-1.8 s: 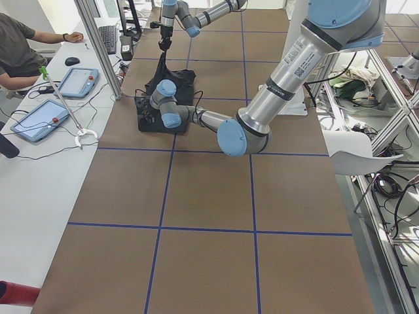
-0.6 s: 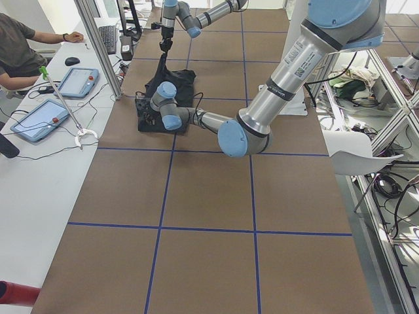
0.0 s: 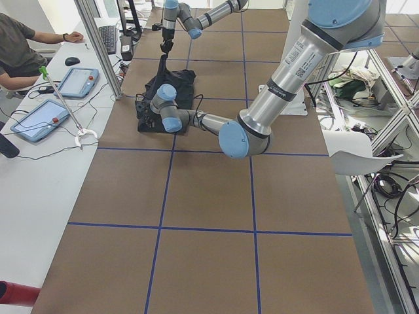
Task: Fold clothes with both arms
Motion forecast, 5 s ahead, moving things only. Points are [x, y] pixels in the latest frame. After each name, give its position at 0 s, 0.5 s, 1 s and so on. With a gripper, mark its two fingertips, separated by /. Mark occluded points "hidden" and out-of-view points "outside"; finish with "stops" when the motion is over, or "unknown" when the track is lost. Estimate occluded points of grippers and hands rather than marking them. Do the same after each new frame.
robot's left gripper: [146, 123]/[146, 123] [144, 127]/[144, 127] [144, 129]/[144, 129] [145, 129]/[145, 129] [148, 130]/[148, 130] [151, 131]/[151, 123] [156, 126]/[156, 111] [160, 119]/[160, 103] stops
robot's right gripper: [166, 58]/[167, 58] [168, 62]/[168, 61] [169, 64]/[170, 63] [170, 65]/[171, 64] [171, 66]/[172, 66] [168, 63]/[173, 60] [167, 56]/[172, 54] [178, 60]/[183, 58] [184, 70]/[190, 67] [189, 75]/[192, 72] [194, 72]/[195, 72]

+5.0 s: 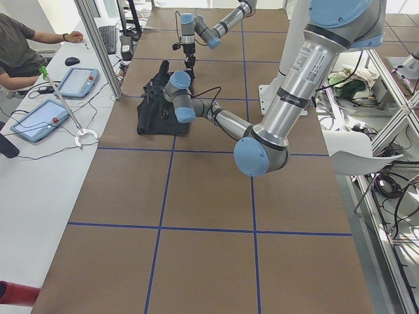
black shirt: [166, 101] [185, 100] [205, 99] [219, 98] [219, 98] [219, 98] [219, 98] [219, 98] [219, 98] [209, 101] [198, 105]
robot's left gripper: [161, 118]/[161, 103] [162, 122]/[161, 107] [164, 127]/[163, 112] [166, 127]/[165, 111] [187, 120]/[184, 105] [195, 123]/[191, 109] [194, 127]/[191, 114] [194, 127]/[190, 116] [192, 119]/[192, 118] [182, 118]/[182, 118] [161, 120]/[160, 120]
robot's right gripper: [194, 72]/[194, 72] [221, 72]/[221, 71] [258, 81]/[258, 81] [251, 79]/[254, 77] [220, 66]/[226, 65] [210, 62]/[217, 62] [209, 62]/[216, 62] stops

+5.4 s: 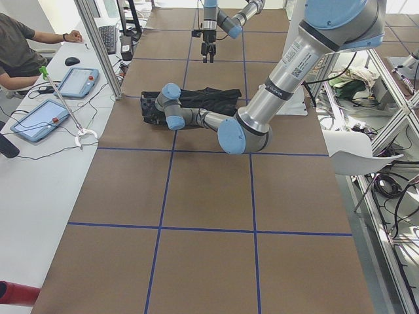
robot's left gripper: [148, 118]/[148, 118] [139, 120]/[138, 113] [145, 123]/[146, 107] [157, 120]/[158, 104] [159, 119]/[159, 104] [159, 119]/[159, 104] [159, 119]/[159, 104] [159, 119]/[160, 104] [162, 118]/[162, 102] [177, 114]/[176, 98] [179, 115]/[178, 99]
robot's right gripper: [206, 63]/[212, 63] [205, 64]/[210, 63] [208, 69]/[213, 68] [217, 81]/[221, 79] [225, 88]/[227, 87] [227, 95]/[227, 95] [225, 101]/[225, 101] [224, 100]/[224, 100] [223, 94]/[223, 94] [224, 88]/[227, 87] [221, 93]/[225, 89]

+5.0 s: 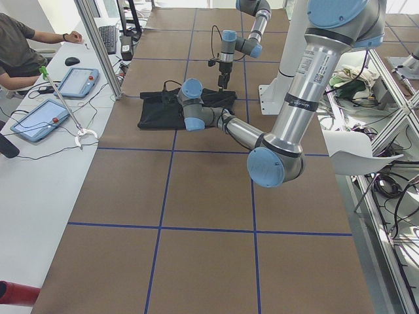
robot's left gripper: [179, 115]/[178, 99] [179, 115]/[178, 99] [179, 115]/[178, 99] [180, 115]/[178, 99] [180, 115]/[179, 99] [181, 116]/[180, 99] [190, 117]/[188, 100] [217, 118]/[214, 103] [225, 120]/[222, 106] [226, 115]/[225, 111] [231, 111]/[231, 111]
robot's right gripper: [221, 92]/[225, 89] [220, 96]/[225, 92] [223, 98]/[227, 94] [225, 99]/[229, 95] [225, 99]/[229, 95] [226, 99]/[227, 98] [226, 96]/[227, 96] [227, 93]/[228, 93] [227, 93]/[227, 93] stops

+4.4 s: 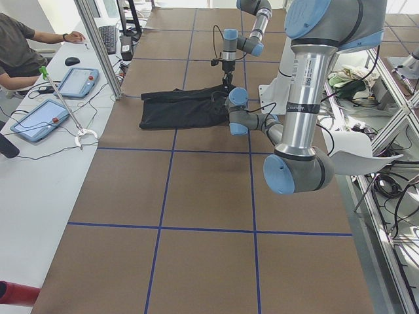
black shirt: [187, 108] [189, 108] [191, 107] [194, 107] [197, 106] [200, 105] [203, 105] [196, 105] [191, 107] stops
robot's left gripper: [226, 116]/[225, 110] [231, 111]/[231, 111] [235, 114]/[235, 114] [236, 108]/[236, 108] [244, 101]/[244, 101] [252, 94]/[252, 94] [237, 92]/[237, 92] [208, 97]/[208, 97] [192, 103]/[192, 103] [186, 109]/[186, 109] [184, 110]/[184, 110]
robot's right gripper: [227, 92]/[227, 92] [228, 91]/[228, 90] [229, 88]/[230, 87] [230, 85]/[230, 85] [237, 82]/[237, 81] [241, 78]/[242, 78] [224, 72]/[224, 72] [201, 75]/[202, 75] [183, 79]/[184, 79] [177, 82]/[178, 82] [176, 84]/[176, 84]

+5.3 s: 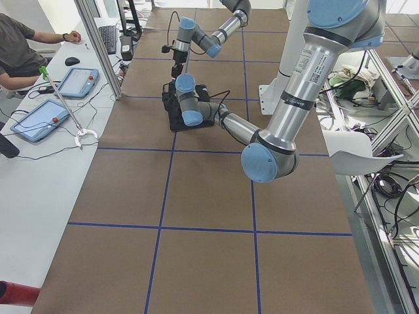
robot's left gripper: [185, 113]/[183, 107] [184, 116]/[181, 101] [181, 115]/[178, 99] [164, 126]/[165, 109] [139, 148]/[147, 131] [129, 170]/[141, 154] [138, 192]/[149, 175] [150, 207]/[164, 190] [173, 213]/[183, 194] [185, 220]/[194, 199] [190, 224]/[200, 203]
robot's right gripper: [174, 84]/[176, 83] [173, 79]/[178, 77] [175, 82]/[180, 79] [164, 63]/[169, 59] [167, 37]/[169, 31] [181, 21]/[180, 15] [189, 16]/[190, 10] [196, 13]/[198, 7] [209, 13]/[210, 8] [214, 11]/[214, 7] [215, 11]/[214, 6]

